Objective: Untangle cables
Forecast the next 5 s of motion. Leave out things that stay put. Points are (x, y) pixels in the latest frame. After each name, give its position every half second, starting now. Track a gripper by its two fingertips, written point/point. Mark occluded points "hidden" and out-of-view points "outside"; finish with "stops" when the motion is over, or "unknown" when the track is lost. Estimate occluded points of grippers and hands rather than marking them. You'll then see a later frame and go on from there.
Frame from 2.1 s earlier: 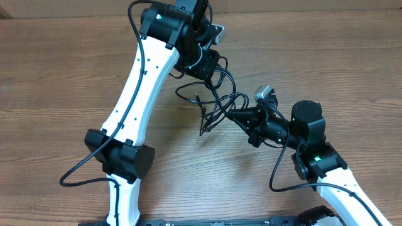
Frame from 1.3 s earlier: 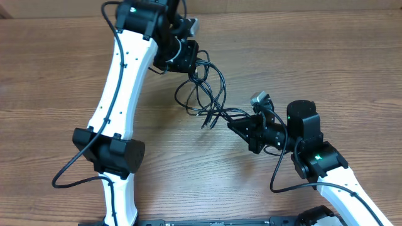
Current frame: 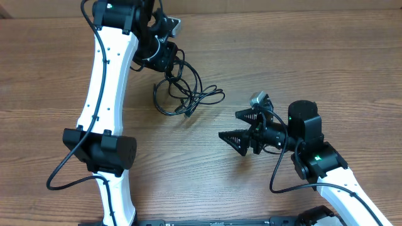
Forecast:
tangled black cables: (184, 89) (197, 99) (222, 93) (227, 77) (211, 66) (204, 77) (202, 82) (202, 84) (214, 88) (224, 86) (232, 89)
robot's left gripper: (171, 69)/(171, 69) (190, 77)/(190, 77) (216, 76)/(216, 76) (219, 52)/(219, 52) (193, 37)/(193, 37) (185, 49)/(186, 49) (179, 56)/(179, 56) (181, 57)/(181, 57) (205, 66)/(205, 66) (214, 61)/(214, 61) (218, 64)/(218, 64)
robot's right gripper: (221, 134)/(235, 115) (224, 117)/(244, 97) (222, 121)/(240, 107) (221, 133)/(236, 121) (219, 129)/(233, 115) (222, 114)/(243, 97) (229, 111)/(252, 89) (229, 115)/(251, 91) (227, 120)/(247, 94) (226, 121)/(246, 96) (224, 120)/(244, 96)

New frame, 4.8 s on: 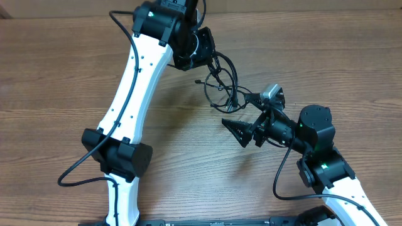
tangled black cables: (224, 87) (244, 94) (246, 91) (241, 90) (232, 90) (212, 89) (201, 94) (207, 109) (213, 124) (218, 129) (223, 126)
robot's left gripper: (211, 61)/(211, 61) (228, 71)/(228, 71) (233, 75)/(233, 75) (230, 75)/(230, 75) (217, 69)/(217, 69) (191, 61)/(191, 61) (159, 57)/(160, 56) (135, 57)/(137, 54) (130, 68)/(150, 55) (161, 69)/(191, 59) (178, 78)/(205, 63)
robot's right gripper: (225, 120)/(244, 97) (224, 120)/(244, 96) (235, 109)/(241, 104) (232, 107)/(232, 107) (222, 124)/(222, 124) (221, 130)/(221, 130) (220, 132)/(220, 132) (220, 133)/(220, 133) (221, 121)/(221, 121) (238, 98)/(238, 98) (254, 96)/(254, 96)

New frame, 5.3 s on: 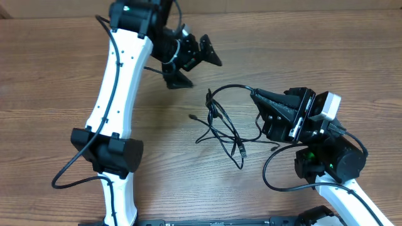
tangled black cables: (226, 125) (232, 126) (238, 126) (243, 124) (245, 120) (247, 119) (252, 121) (245, 124) (241, 124) (243, 124) (228, 112)
robot's left gripper: (197, 85)/(222, 65) (214, 91)/(235, 70) (222, 95)/(243, 77) (227, 103)/(257, 83) (247, 93)/(247, 92) (236, 102)/(260, 83) (240, 103)/(262, 86) (237, 107)/(262, 96) (238, 101)/(242, 100) (243, 105)/(243, 105) (218, 87)/(218, 86)
robot's right gripper: (256, 90)/(256, 90) (262, 90)/(262, 90) (266, 94)/(266, 94) (271, 90)/(271, 90) (272, 88)/(272, 88) (273, 89)/(273, 89) (273, 89)/(273, 89) (271, 91)/(271, 91) (270, 92)/(270, 92) (270, 92)/(270, 92) (263, 97)/(263, 97)

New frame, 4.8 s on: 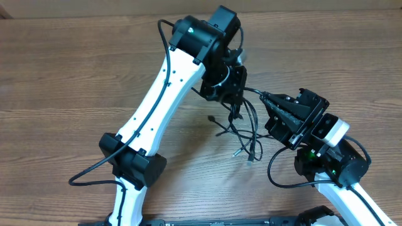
tangled black cables: (244, 124) (207, 102) (183, 94) (175, 85) (187, 78) (232, 87) (238, 83) (244, 79) (223, 68) (186, 60) (191, 72)
robot's left gripper: (239, 101)/(239, 101) (173, 68)/(173, 68) (145, 62)/(145, 62) (156, 58)/(156, 58) (166, 52)/(166, 52) (222, 66)/(222, 66) (234, 71)/(234, 71) (240, 68)/(240, 68) (211, 50)/(211, 50) (149, 31)/(149, 31) (180, 50)/(180, 50)
robot's right gripper: (266, 95)/(266, 95) (260, 98)/(260, 98) (241, 107)/(261, 67) (224, 100)/(239, 80) (223, 111)/(238, 102) (221, 113)/(233, 98) (222, 108)/(238, 91) (234, 92)/(259, 78) (256, 88)/(282, 81) (257, 89)/(282, 82) (244, 91)/(259, 74)

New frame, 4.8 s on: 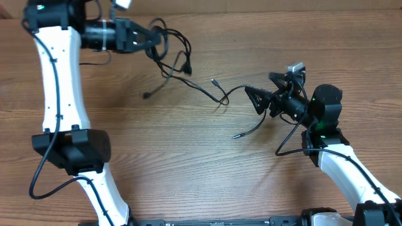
tangled black cables: (183, 67) (203, 80) (208, 81) (207, 81) (234, 88) (246, 95) (248, 97) (252, 91) (249, 82) (243, 71) (241, 67)
robot's left gripper: (162, 40)/(162, 40) (194, 61)/(194, 61) (199, 64)/(199, 64) (197, 66)/(197, 66) (226, 79)/(226, 79) (242, 89)/(242, 89) (242, 87)/(242, 87) (232, 74)/(234, 103) (206, 50)/(212, 68) (228, 49)/(229, 59) (232, 34)/(231, 47)
robot's right gripper: (247, 88)/(268, 75) (243, 96)/(253, 80) (249, 76)/(259, 74) (245, 87)/(262, 68) (246, 91)/(257, 62) (247, 84)/(254, 65) (247, 79)/(247, 79) (252, 73)/(252, 73) (253, 58)/(253, 58) (255, 36)/(255, 36) (254, 35)/(254, 35)

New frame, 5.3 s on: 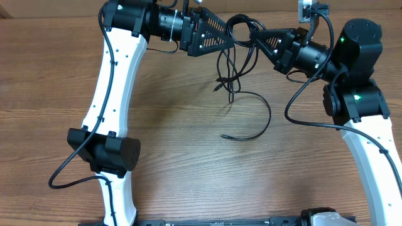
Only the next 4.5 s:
tangled black cables: (239, 67) (237, 66) (229, 67) (221, 74) (216, 86) (219, 93) (225, 94) (228, 94) (219, 87) (203, 74)
robot's left gripper: (232, 31)/(233, 42) (246, 32)/(244, 45) (241, 36)/(241, 36) (235, 40)/(235, 40) (219, 58)/(219, 58) (236, 72)/(236, 72) (240, 72)/(240, 72) (243, 72)/(243, 72) (231, 63)/(232, 63) (204, 50)/(204, 50)
robot's right gripper: (253, 36)/(253, 36) (252, 37)/(252, 37) (251, 39)/(251, 39) (249, 48)/(256, 44) (247, 65)/(259, 52) (246, 72)/(258, 55) (249, 68)/(257, 57) (252, 64)/(252, 64) (252, 68)/(252, 68) (257, 65)/(258, 64)

